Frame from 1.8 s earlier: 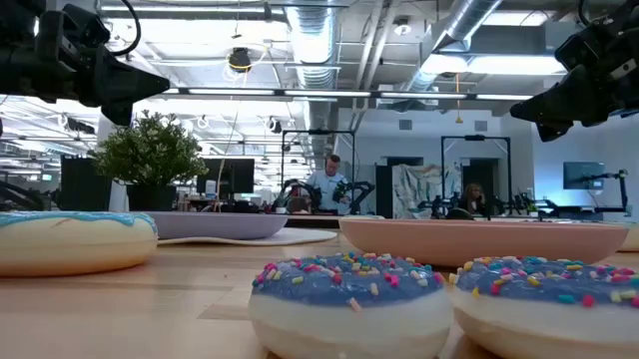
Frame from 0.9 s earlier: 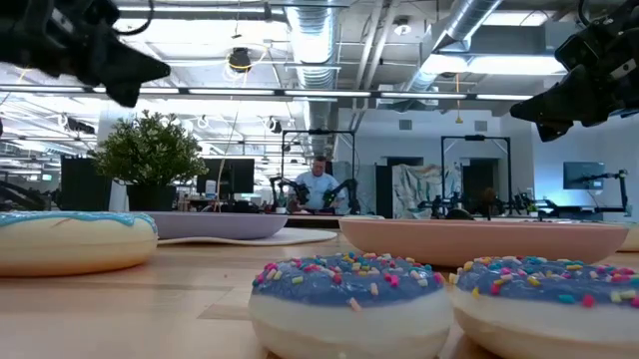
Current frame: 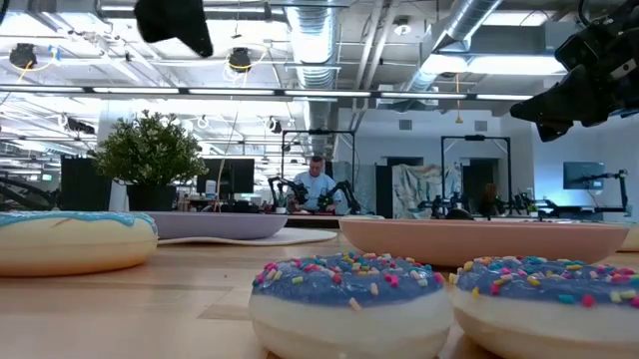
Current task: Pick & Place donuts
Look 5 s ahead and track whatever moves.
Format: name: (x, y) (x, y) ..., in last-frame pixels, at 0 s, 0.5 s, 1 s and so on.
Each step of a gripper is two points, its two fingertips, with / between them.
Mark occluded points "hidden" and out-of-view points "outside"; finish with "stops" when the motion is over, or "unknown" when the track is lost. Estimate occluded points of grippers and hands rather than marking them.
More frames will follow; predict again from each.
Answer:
large donut with light blue icing: (62, 243) (62, 243) (62, 243) (62, 243) (62, 244) (73, 233) (102, 205) (132, 177) (217, 141) (224, 171) (185, 192)
robot's left gripper: (207, 60)/(207, 60) (152, 146)/(157, 143) (109, 152)/(136, 145) (80, 188)/(110, 190) (47, 211)/(67, 219) (61, 235)/(85, 244) (78, 236)/(101, 243) (83, 230)/(99, 234) (221, 133)/(232, 132) (217, 178)/(219, 179) (181, 192)/(182, 192)

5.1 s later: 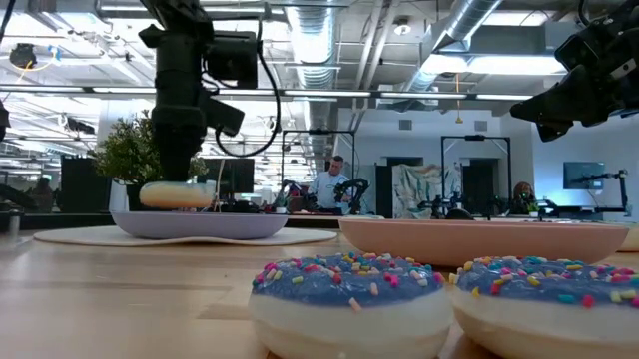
large donut with light blue icing: (177, 194) (173, 195) (170, 196) (165, 207) (164, 209) (161, 208) (159, 208) (159, 208) (156, 208) stops
robot's left gripper: (176, 196)/(176, 197) (176, 198)/(174, 197) (175, 198)/(172, 197) (167, 210)/(163, 210) (168, 210)/(165, 210) (163, 210)/(159, 209) (163, 210)/(159, 209) (162, 210)/(159, 209) (159, 210)/(157, 209) stops

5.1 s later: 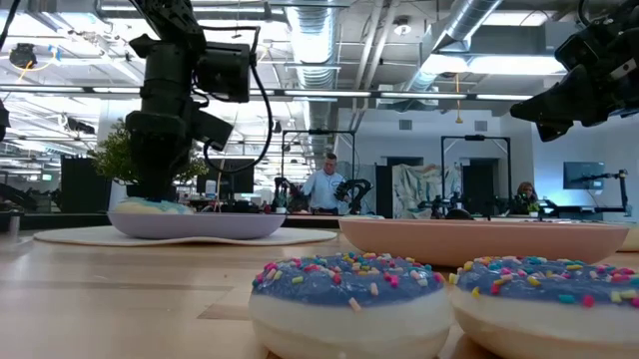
robot's left gripper: (155, 210)/(149, 209) (178, 174)/(178, 171) (278, 95)/(298, 78) (319, 53)/(338, 28) (378, 62)/(379, 62) (347, 76)/(347, 76) (264, 73)/(264, 73) (217, 72)/(217, 72) (206, 85)/(206, 85) stops
robot's right gripper: (512, 116)/(512, 116) (512, 116)/(512, 116) (512, 116)/(512, 116) (512, 116)/(512, 116) (508, 113)/(508, 113) (501, 84)/(501, 84) (440, 106)/(440, 106) (434, 170)/(443, 172) (429, 217)/(468, 220) (432, 237)/(466, 237) (436, 236)/(461, 236)

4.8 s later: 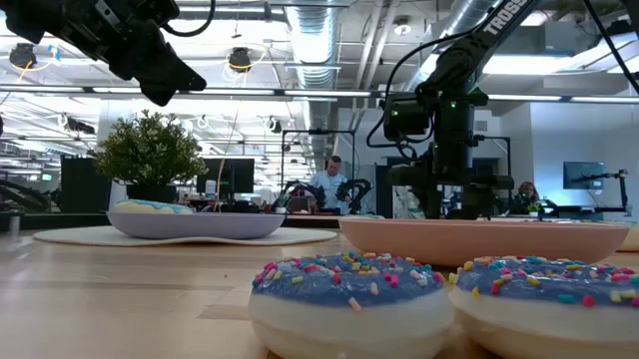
small pale donut: hidden (448, 219) (443, 158) (421, 207) (413, 212) hidden hidden hidden hidden hidden hidden
robot's left gripper: (206, 86)/(206, 86) (206, 86)/(206, 86) (206, 85)/(206, 85) (204, 87)/(204, 87) (197, 93)/(197, 93) (197, 93)/(197, 93) (197, 93)/(197, 93) (198, 91)/(198, 91) (201, 92)/(201, 92) (210, 96)/(210, 96) (212, 98)/(212, 98)
robot's right gripper: (435, 236)/(462, 236) (432, 223)/(454, 226) (430, 160)/(456, 174) (403, 209)/(435, 219) (394, 213)/(434, 225) (400, 209)/(441, 222) (391, 122)/(419, 145) (390, 126)/(416, 147) (394, 140)/(414, 159) (402, 149)/(419, 162) (417, 173)/(437, 181)

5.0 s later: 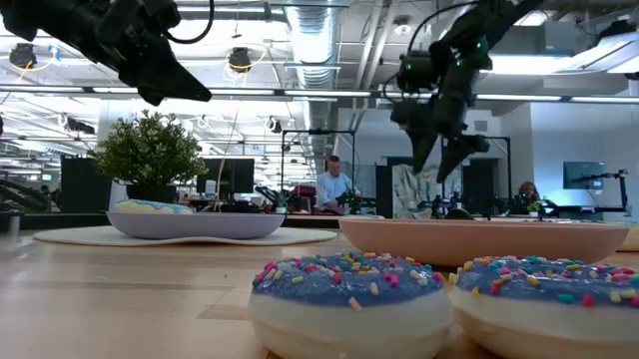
small pale donut: hidden hidden hidden hidden hidden hidden hidden (438, 185) (440, 152) (458, 159) (482, 200)
robot's right gripper: (417, 173)/(437, 181) (427, 216)/(448, 219) (426, 216)/(449, 218) (425, 220)/(453, 221) (422, 233)/(449, 232) (426, 229)/(449, 229) (430, 229)/(447, 229) (428, 214)/(442, 216) (428, 145)/(444, 152) (451, 144)/(475, 153) (470, 214)/(500, 217)

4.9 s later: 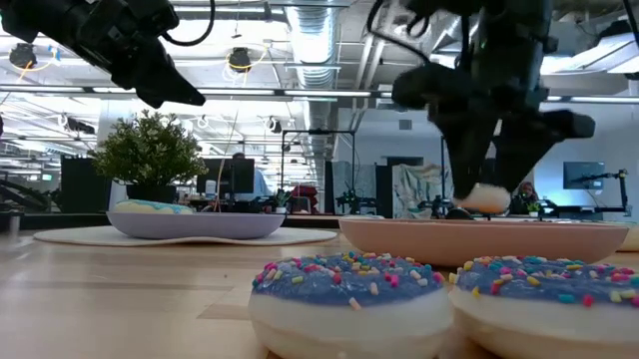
small pale donut: (482, 198) (480, 208) (477, 217) hidden hidden hidden hidden hidden hidden hidden hidden
robot's left gripper: (205, 103)/(205, 103) (205, 104)/(205, 104) (205, 103)/(205, 103) (205, 103)/(205, 103) (204, 102)/(204, 102) (207, 100)/(205, 98) (209, 75)/(208, 75) (209, 75)/(209, 75) (211, 76)/(211, 76) (210, 82)/(210, 82) (209, 84)/(209, 84)
robot's right gripper: (465, 199)/(495, 204) (463, 217)/(492, 219) (459, 217)/(492, 219) (454, 216)/(493, 219) (447, 170)/(485, 181) (450, 131)/(485, 149) (538, 88)/(562, 108) (623, 124)/(634, 134) (595, 170)/(593, 174) (581, 200)/(575, 200) (592, 221)/(587, 220)

